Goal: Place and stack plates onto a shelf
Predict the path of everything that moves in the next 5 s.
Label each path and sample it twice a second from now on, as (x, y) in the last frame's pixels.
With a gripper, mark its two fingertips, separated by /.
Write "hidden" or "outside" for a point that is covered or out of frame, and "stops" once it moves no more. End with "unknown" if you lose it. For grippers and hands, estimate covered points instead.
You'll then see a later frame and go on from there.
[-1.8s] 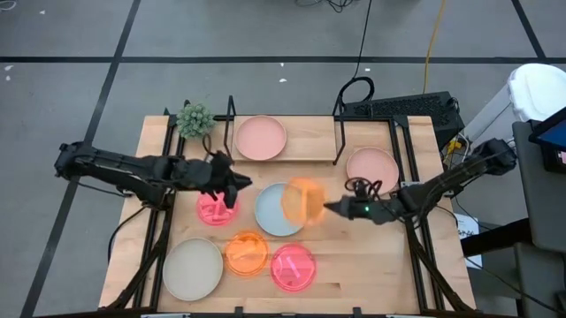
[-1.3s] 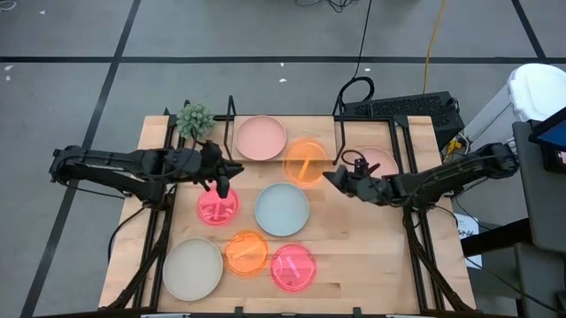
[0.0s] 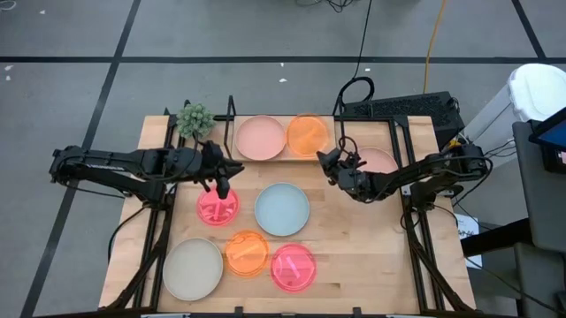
translucent orange plate: (307, 135) (313, 128) (317, 124) (317, 127) (317, 128) (311, 131) (312, 132) (312, 133) (310, 135) (307, 136) (305, 136)
robot's left gripper: (243, 164)/(245, 167) (243, 163)/(245, 167) (243, 163)/(245, 167) (243, 163)/(245, 167) (242, 163)/(244, 167) (225, 149)/(228, 152) (226, 143)/(229, 146) (226, 143)/(229, 147) (226, 143)/(229, 147) (222, 138)/(225, 141) (214, 148)/(217, 150)
robot's right gripper: (317, 153)/(317, 153) (323, 146)/(323, 146) (327, 140)/(327, 140) (329, 143)/(329, 143) (326, 144)/(326, 144) (320, 146)/(320, 146) (322, 146)/(322, 146) (323, 146)/(324, 147) (321, 145)/(323, 149) (314, 148)/(316, 153) (309, 150)/(311, 154)

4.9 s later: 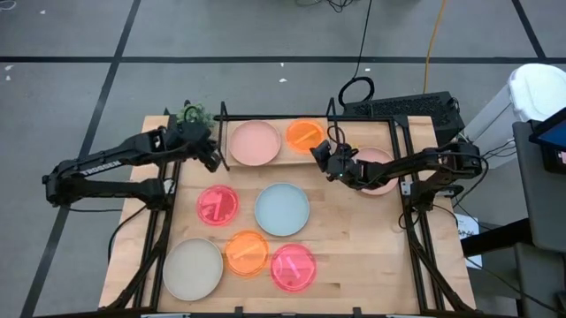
robot's left gripper: (217, 143)/(220, 146) (213, 158)/(216, 161) (226, 167)/(227, 171) (225, 161)/(225, 161) (223, 155)/(223, 155) (228, 151)/(228, 151) (230, 150)/(230, 150) (234, 162)/(234, 162) (232, 193)/(232, 193) (230, 201)/(234, 203) (242, 203)/(251, 204)
robot's right gripper: (310, 149)/(312, 153) (303, 160)/(306, 164) (309, 169)/(309, 169) (329, 155)/(329, 155) (330, 152)/(330, 152) (332, 147)/(332, 147) (333, 145)/(333, 145) (327, 158)/(327, 158) (324, 190)/(324, 190) (325, 202)/(325, 202) (325, 203)/(325, 203)

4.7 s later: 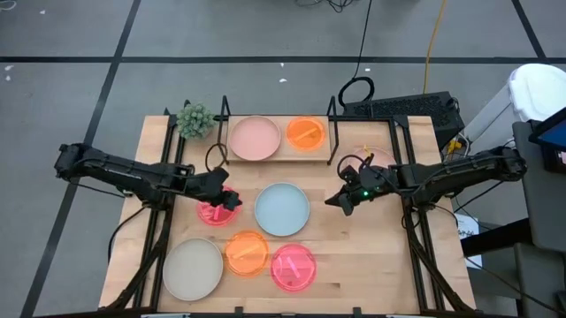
light blue plate: (282, 209) (282, 209) (282, 209) (282, 209) (282, 209) (284, 210) (289, 204) (295, 185) (296, 155) (284, 124) (268, 113)
robot's left gripper: (236, 201)/(242, 203) (246, 202)/(256, 203) (247, 202)/(257, 204) (251, 204)/(260, 205) (253, 204)/(262, 206) (258, 206)/(261, 206) (269, 205)/(269, 205) (275, 186)/(275, 186) (272, 143)/(272, 143) (261, 109)/(262, 109) (245, 94)/(245, 94)
robot's right gripper: (325, 202)/(325, 202) (327, 208)/(327, 208) (332, 212)/(332, 212) (334, 214)/(334, 214) (334, 214)/(334, 214) (334, 213)/(334, 213) (333, 212)/(333, 212) (333, 212)/(333, 212) (333, 212)/(333, 212) (332, 206)/(332, 206) (331, 201)/(331, 201)

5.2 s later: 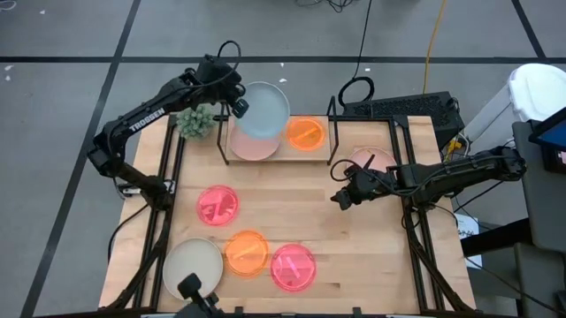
light blue plate: (261, 110) (256, 121) (255, 124) (253, 127) (253, 131) (254, 137) stops
robot's left gripper: (241, 92)/(242, 92) (243, 100)/(243, 101) (240, 105)/(241, 106) (239, 107)/(239, 108) (238, 105)/(240, 109) (237, 107)/(240, 111) (250, 128)/(252, 132) (254, 162)/(255, 164) (256, 170)/(256, 170) (256, 163)/(256, 164) (258, 161)/(258, 161)
robot's right gripper: (331, 199)/(331, 199) (331, 199)/(331, 199) (330, 196)/(330, 196) (330, 196)/(330, 196) (330, 196)/(330, 196) (331, 196)/(331, 196) (331, 194)/(331, 194) (331, 196)/(331, 196) (332, 204)/(332, 204) (333, 206)/(333, 206) (334, 212)/(334, 212)

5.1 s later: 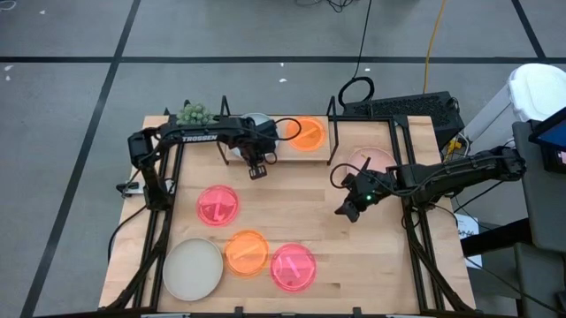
robot's left gripper: (258, 161)/(258, 161) (264, 181)/(264, 181) (281, 215)/(281, 215) (267, 241)/(267, 241) (246, 235)/(246, 236) (237, 233)/(240, 237) (234, 230)/(239, 238) (234, 229)/(239, 237) (237, 228)/(243, 236) stops
robot's right gripper: (335, 213)/(335, 213) (337, 216)/(337, 216) (338, 219)/(338, 219) (338, 229)/(338, 229) (333, 236)/(333, 236) (315, 247)/(318, 248) (316, 255)/(319, 256) (313, 257)/(316, 257) (308, 266)/(311, 265) (311, 263)/(314, 263) (317, 259)/(320, 258)

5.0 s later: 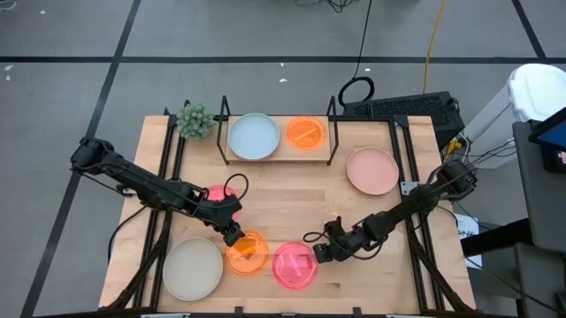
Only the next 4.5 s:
translucent hot pink plate: (294, 265) (294, 265) (290, 247) (287, 220) (290, 163) (290, 133) (294, 128) (305, 128) stops
robot's left gripper: (239, 228)/(244, 236) (239, 228)/(244, 236) (239, 227)/(245, 234) (241, 221)/(247, 228) (245, 211)/(252, 218) (246, 216)/(253, 222) (243, 228)/(249, 234) (243, 229)/(249, 235) (243, 227)/(250, 233) (245, 221)/(252, 227)
robot's right gripper: (317, 259)/(320, 258) (313, 260)/(316, 260) (311, 249)/(311, 249) (307, 217)/(307, 217) (311, 162)/(311, 162) (304, 143)/(304, 143) (307, 147)/(307, 147) (310, 148)/(310, 148) (313, 141)/(313, 141) (314, 140)/(314, 140)

